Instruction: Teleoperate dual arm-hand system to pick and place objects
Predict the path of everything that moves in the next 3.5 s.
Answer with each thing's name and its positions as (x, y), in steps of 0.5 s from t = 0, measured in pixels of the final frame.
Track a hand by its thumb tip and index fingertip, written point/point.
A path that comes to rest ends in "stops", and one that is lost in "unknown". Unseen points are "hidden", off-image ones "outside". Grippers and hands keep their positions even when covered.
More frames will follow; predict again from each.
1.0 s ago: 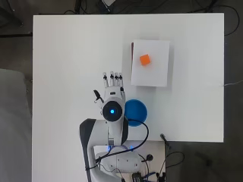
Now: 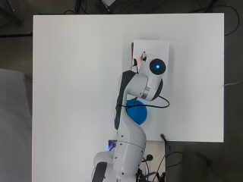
orange cube: (145, 60) hidden hidden (145, 60) (133, 61) (141, 84) (131, 106) (133, 109)
white robot hand: (135, 59)/(143, 54) (127, 60)/(135, 49) (125, 56)/(142, 47) (131, 60)/(144, 51) (128, 58)/(134, 53) (134, 84)/(139, 78) (126, 105)/(133, 97) (120, 108)/(135, 95)

